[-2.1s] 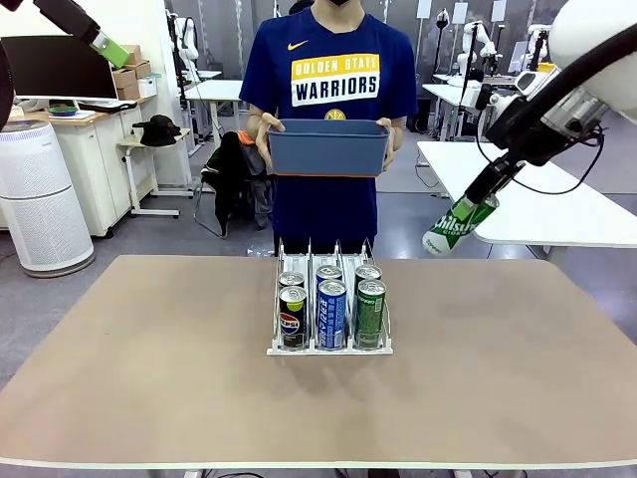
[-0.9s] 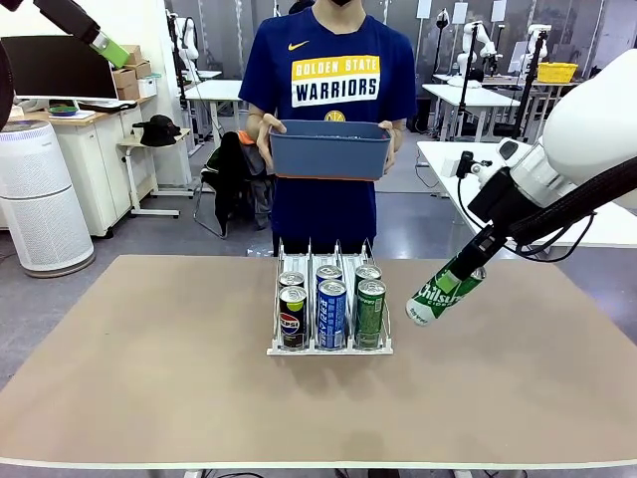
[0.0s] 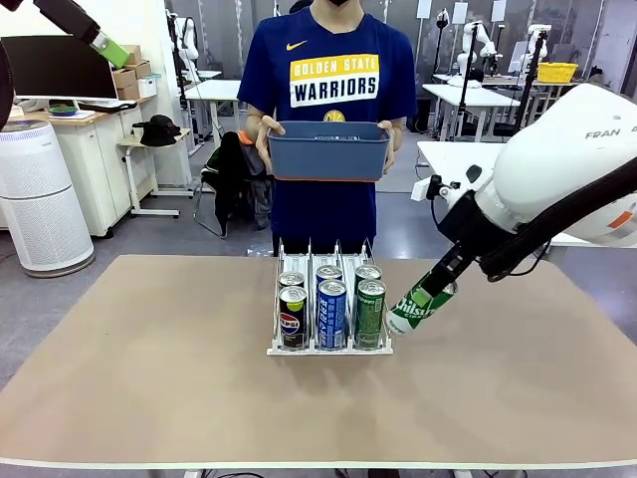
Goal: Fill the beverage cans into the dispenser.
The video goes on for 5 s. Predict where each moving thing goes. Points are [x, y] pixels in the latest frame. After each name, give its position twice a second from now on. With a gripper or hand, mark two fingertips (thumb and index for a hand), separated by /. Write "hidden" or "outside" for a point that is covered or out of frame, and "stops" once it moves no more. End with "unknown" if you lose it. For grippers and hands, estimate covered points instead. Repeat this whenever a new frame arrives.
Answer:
green Chilsung Cider can: [422, 303] [412, 304] [411, 309] [399, 308] [389, 307] [383, 304] [380, 305] [377, 310] [374, 313] stops
green Chilsung Cider can: [369, 314] [369, 314] [369, 314] [366, 310] [363, 306] [362, 300] stops
green Chilsung Cider can: [367, 297] [367, 297] [367, 297] [367, 294] [367, 291] [366, 285] stops
robot's right gripper: [431, 290]/[419, 302] [421, 290]/[408, 303] [419, 295]/[407, 309] [408, 296]/[395, 309] [396, 291]/[383, 304] [389, 285]/[377, 299] [385, 291]/[374, 305] [379, 294]/[370, 309] [379, 296]/[370, 311] [383, 286]/[369, 310] [386, 270]/[370, 294]

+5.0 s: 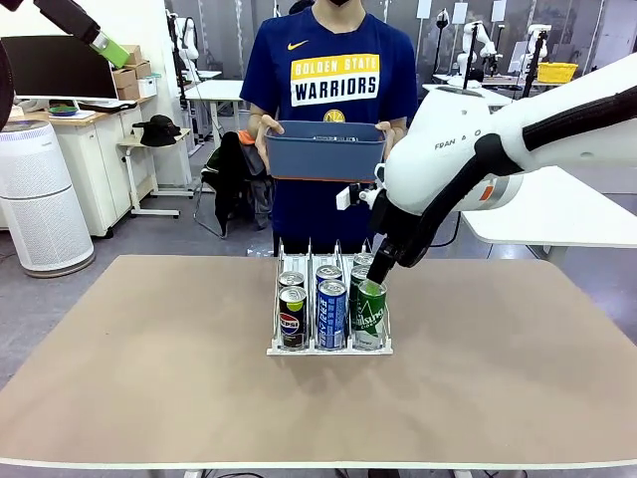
robot's right gripper: [386, 270]/[370, 294] [388, 256]/[370, 278] [388, 260]/[370, 282] [388, 260]/[370, 282] [397, 243]/[380, 264] [422, 183]/[411, 198] [453, 114]/[446, 125] [471, 72]/[461, 83] [472, 69]/[462, 80] [478, 59]/[464, 67] [486, 42]/[470, 48]

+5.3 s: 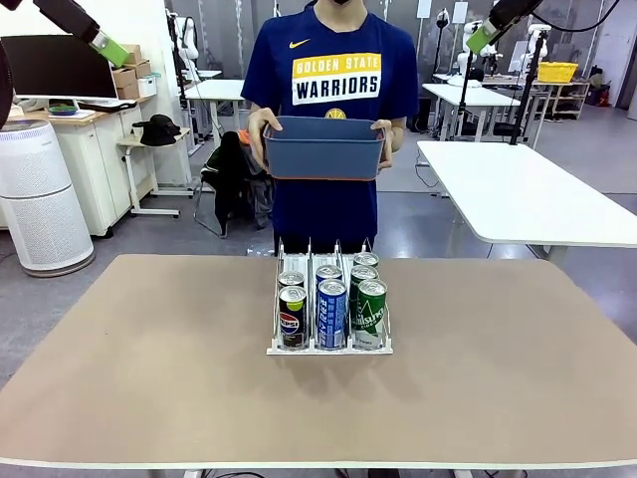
black Pepsi can: hidden hidden hidden [320, 114] [285, 74] [216, 80] [203, 88] [206, 94] [218, 96] [224, 100] [218, 107]
hand on the left: [281, 129]/[265, 166] [320, 138]/[311, 142] [325, 142]/[317, 149] [316, 114]/[317, 125] [275, 77]/[279, 84] [233, 86]/[220, 105] [229, 94]/[207, 114] [233, 98]/[206, 115] [244, 100]/[216, 117] [248, 104]/[222, 120] [241, 109]/[216, 128]
robot's left gripper: [124, 63]/[115, 54] [124, 63]/[115, 54] [124, 63]/[115, 54] [124, 63]/[115, 54] [124, 63]/[115, 54] [124, 63]/[115, 54] [124, 63]/[115, 54] [124, 63]/[115, 54] [124, 63]/[115, 54] [123, 63]/[115, 54] [144, 74]/[133, 53]

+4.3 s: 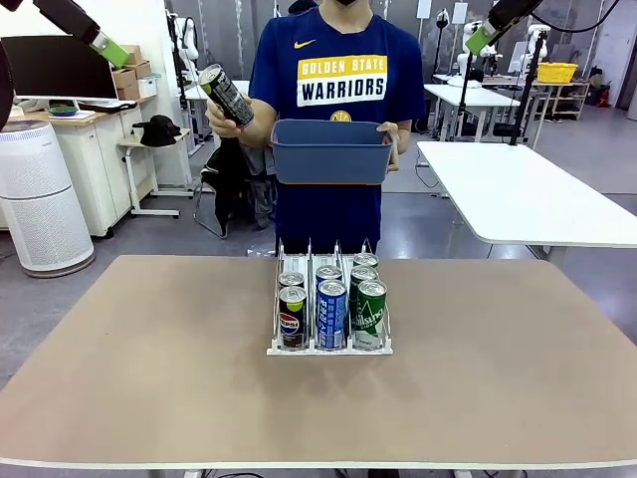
black Pepsi can: [226, 97] [220, 104] [213, 112] [207, 113] [204, 113] [200, 117] [196, 117] stops
hand on the left: [251, 102]/[224, 117] [244, 107]/[218, 125] [237, 110]/[212, 133] [229, 109]/[206, 135] [226, 108]/[203, 135] [222, 110]/[199, 138] [219, 110]/[196, 139] [217, 109]/[195, 139] stops
robot's left gripper: [124, 63]/[115, 54] [131, 70]/[122, 56] [157, 70]/[142, 47] [164, 69]/[148, 46] [171, 76]/[155, 56] [186, 92]/[173, 73] [192, 103]/[181, 86] [189, 112]/[179, 97] [189, 120]/[178, 104] [190, 121]/[179, 105] [190, 121]/[183, 110]

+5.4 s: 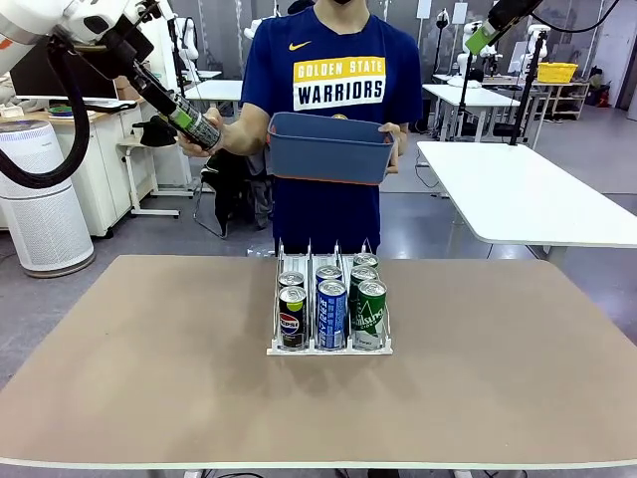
black Pepsi can: [192, 122] [191, 119] [192, 121] [193, 121] [193, 121] [193, 121] [193, 121] [193, 121] [191, 125] [188, 137] [186, 148]
hand on the left: [213, 112]/[192, 144] [212, 111]/[192, 143] [214, 112]/[194, 144] [215, 112]/[195, 144] [215, 111]/[190, 144] [217, 107]/[167, 139] [217, 106]/[166, 142] [219, 106]/[167, 141] [217, 103]/[167, 140] [227, 105]/[187, 142] [254, 113]/[240, 152]
robot's left gripper: [187, 123]/[181, 112] [187, 122]/[180, 111] [189, 123]/[182, 112] [189, 123]/[183, 112] [189, 123]/[183, 112] [189, 123]/[183, 112] [189, 123]/[183, 112] [189, 123]/[183, 112] [189, 124]/[182, 113] [185, 137]/[175, 128] [186, 147]/[172, 139]

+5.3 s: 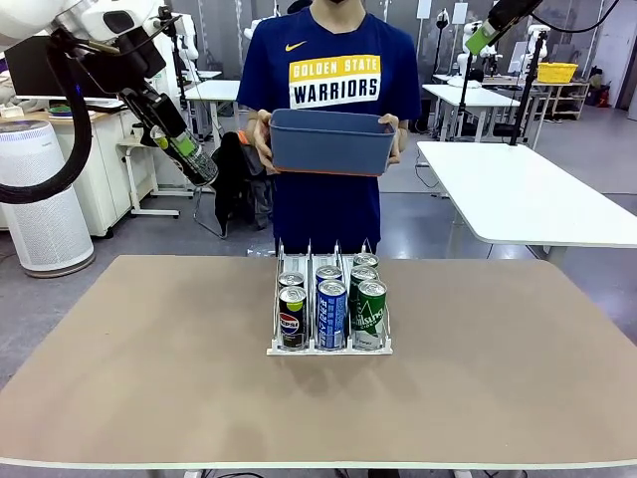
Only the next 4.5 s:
black Pepsi can: [184, 154] [184, 160] [211, 202] [224, 224] [244, 251] [263, 280] [270, 296] [277, 312] [277, 311] [275, 306]
robot's left gripper: [188, 151]/[174, 143] [186, 155]/[168, 148] [220, 196]/[193, 191] [243, 225]/[215, 220] [251, 241]/[224, 236] [279, 294]/[254, 285] [287, 310]/[262, 300] [287, 313]/[263, 303] [286, 318]/[262, 309] [286, 307]/[262, 299]

